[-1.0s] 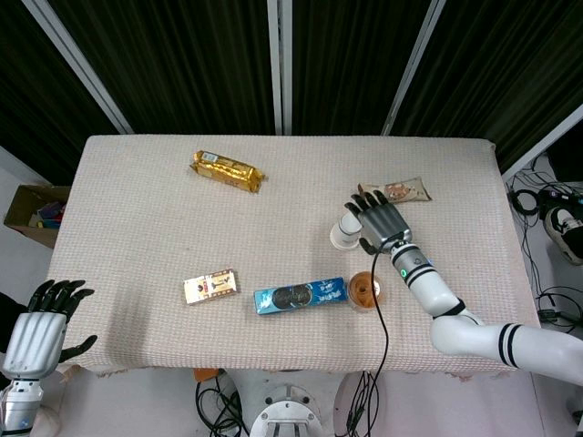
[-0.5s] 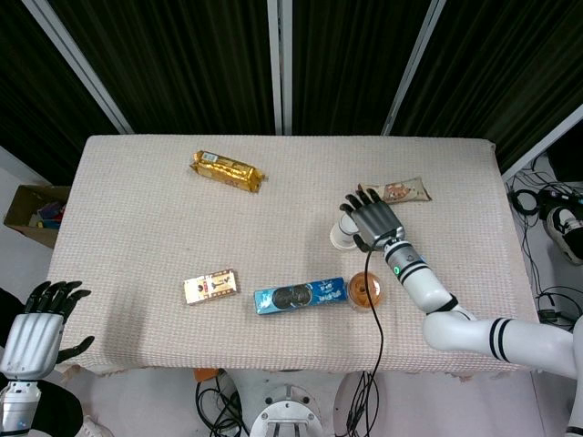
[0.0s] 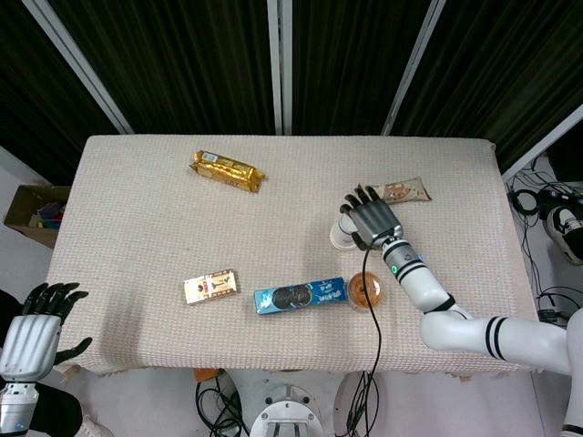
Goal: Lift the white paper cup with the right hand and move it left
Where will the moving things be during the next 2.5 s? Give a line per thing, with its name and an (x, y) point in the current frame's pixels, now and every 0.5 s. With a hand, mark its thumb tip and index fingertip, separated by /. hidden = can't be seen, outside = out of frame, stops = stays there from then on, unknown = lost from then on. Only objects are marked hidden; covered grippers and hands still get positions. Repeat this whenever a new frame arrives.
white paper cup: (345, 231) (345, 226) (322, 216) (317, 231) stops
right robot hand: (353, 234)/(342, 209) (353, 231)/(342, 206) (332, 222)/(318, 195) (325, 235)/(312, 212) (328, 236)/(314, 212) (378, 236)/(364, 197)

